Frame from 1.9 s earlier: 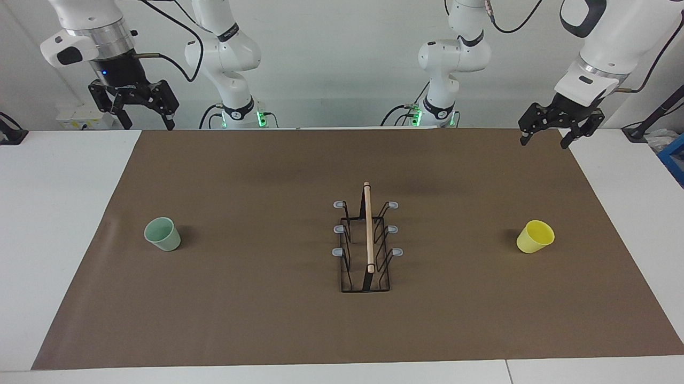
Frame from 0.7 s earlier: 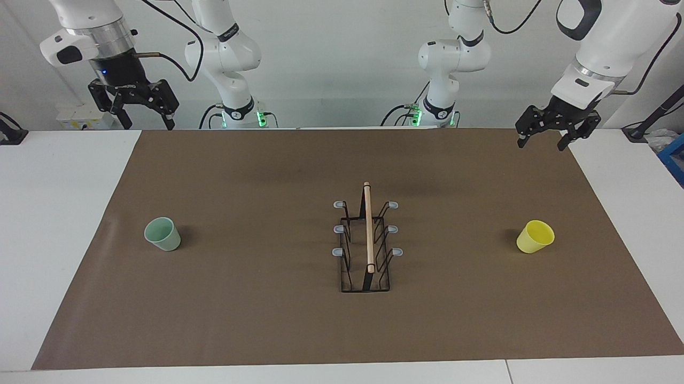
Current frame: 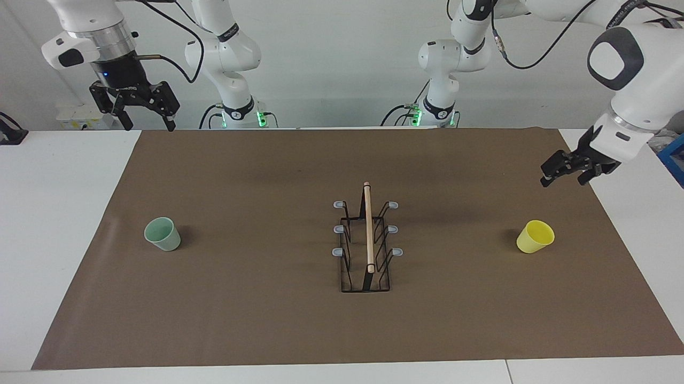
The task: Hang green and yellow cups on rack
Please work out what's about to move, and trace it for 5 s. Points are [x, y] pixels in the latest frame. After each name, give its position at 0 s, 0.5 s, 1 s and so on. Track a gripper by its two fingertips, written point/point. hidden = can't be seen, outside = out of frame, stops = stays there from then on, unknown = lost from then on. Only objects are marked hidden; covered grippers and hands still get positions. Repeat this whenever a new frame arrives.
yellow cup: [535, 237] [535, 237] [535, 237] [535, 237] [535, 237] [535, 237] [535, 237] [535, 237] [535, 237] [539, 238] [554, 233]
robot's left gripper: [546, 183]/[581, 181] [556, 226]/[578, 211] [562, 260]/[572, 235] [571, 266]/[567, 239] [561, 258]/[550, 231] [554, 250]/[538, 224] [550, 249]/[528, 225] [545, 253]/[521, 231] [538, 252]/[519, 234] [544, 254]/[525, 238] [563, 253]/[542, 237]
robot's right gripper: [131, 128]/[170, 129] [136, 140]/[175, 141] [152, 158]/[189, 159] [162, 173]/[198, 174] [156, 175]/[193, 176] [153, 177]/[191, 174] [153, 185]/[190, 178] [160, 202]/[189, 184] [167, 209]/[190, 189] [167, 215]/[186, 193] [172, 221]/[185, 198]

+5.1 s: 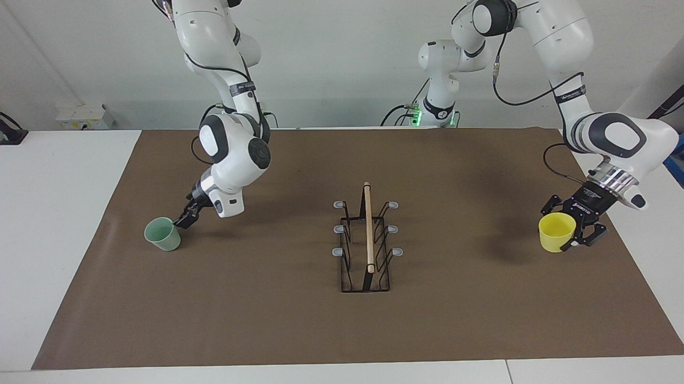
yellow cup: [557, 231] [553, 211] [512, 199] [474, 195] [435, 197] [419, 198] [405, 198] [392, 195] [387, 196] [389, 209] [390, 213]
robot's left gripper: [563, 249]/[542, 233] [561, 228]/[543, 212] [517, 216]/[512, 199] [477, 215]/[481, 198] [437, 211]/[447, 198] [421, 209]/[433, 199] [408, 212]/[421, 203] [392, 205]/[407, 197] [388, 205]/[403, 197] [377, 204]/[398, 193] [380, 205]/[404, 191]
robot's right gripper: [176, 224]/[188, 200] [178, 233]/[186, 208] [181, 238]/[187, 213] [181, 244]/[185, 219] [182, 245]/[184, 220] [180, 246]/[179, 221] [173, 247]/[172, 223] [170, 249]/[168, 224] [169, 248]/[167, 224] stops

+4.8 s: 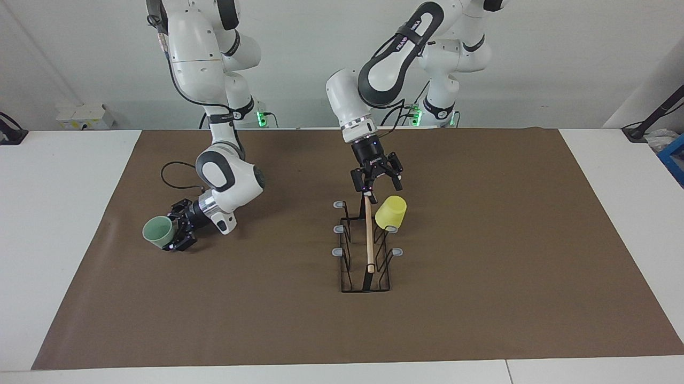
green cup: [160, 233] [159, 231] [159, 231] [160, 231] [158, 227] [168, 215] [201, 204] [235, 198] [262, 194] [272, 187] [277, 181]
robot's left gripper: [377, 204]/[400, 191] [393, 210]/[417, 193] [416, 210]/[443, 194] [453, 192]/[487, 183] [506, 172]/[543, 171] [534, 147]/[573, 146] [535, 135]/[576, 136] [543, 133]/[582, 136] [541, 133]/[581, 135] [540, 133]/[579, 135] [536, 133]/[575, 135]
robot's right gripper: [164, 248]/[163, 224] [163, 247]/[161, 227] [162, 246]/[161, 228] [165, 249]/[164, 231] [162, 245]/[163, 227] [169, 232]/[175, 214] [198, 218]/[211, 201] [225, 213]/[242, 195] [256, 210]/[275, 193] [269, 204]/[288, 184] [276, 193]/[295, 172]

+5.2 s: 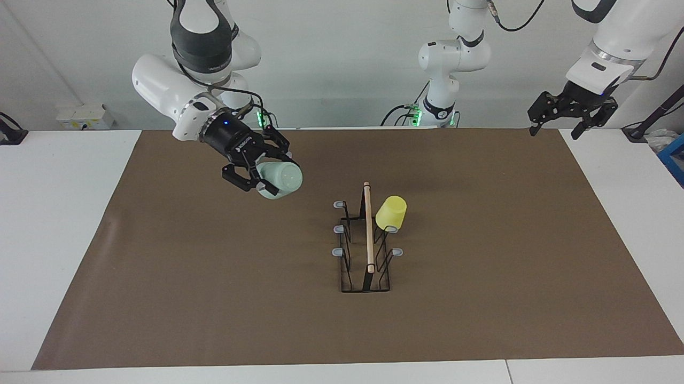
green cup: [279, 179] [307, 188] [324, 193] [333, 197] [335, 205] [340, 211] [341, 215] [340, 208] [349, 200] stops
robot's right gripper: [279, 192]/[297, 171] [308, 198]/[325, 177] [326, 202]/[342, 182] [333, 207]/[348, 187] [332, 217]/[347, 198] [335, 219]/[349, 200] [341, 224]/[355, 205] [338, 217]/[353, 198] [352, 209]/[366, 190] [348, 209]/[361, 189] [348, 211]/[360, 192]

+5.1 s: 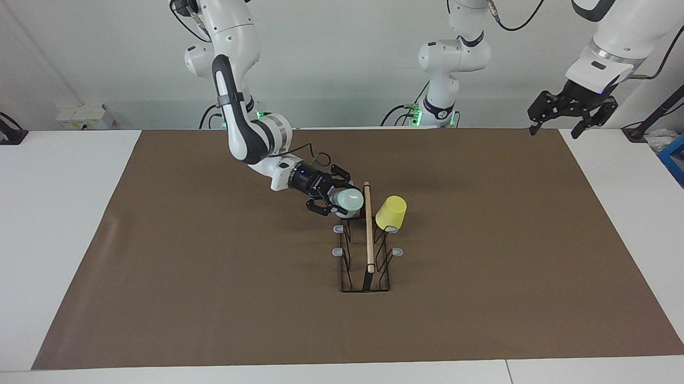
robot's right gripper: [348, 212]/[359, 193] [343, 214]/[357, 192] [337, 218]/[354, 193] [324, 222]/[346, 199] [323, 222]/[346, 200] [321, 215]/[346, 195] [304, 215]/[330, 198] [306, 211]/[331, 195] [297, 209]/[323, 194] [281, 213]/[305, 201] [255, 219]/[280, 209]

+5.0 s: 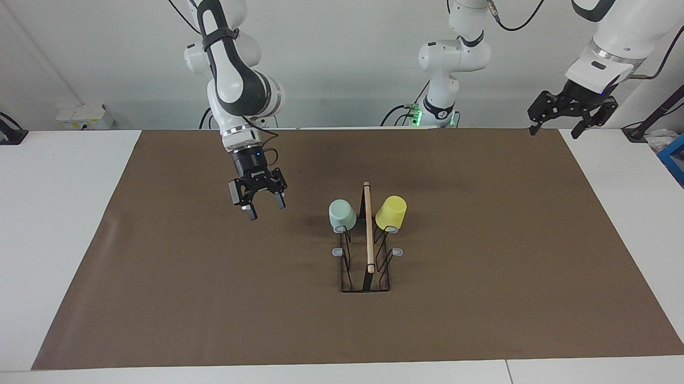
robot's right gripper: [256, 219]/[282, 208] [235, 223]/[260, 214] [218, 227]/[242, 218] [219, 225]/[242, 217] [222, 224]/[245, 216] [215, 219]/[241, 213] [208, 215]/[231, 212] [195, 213]/[214, 213] [192, 210]/[208, 212] [203, 205]/[217, 209] [209, 208]/[219, 211]

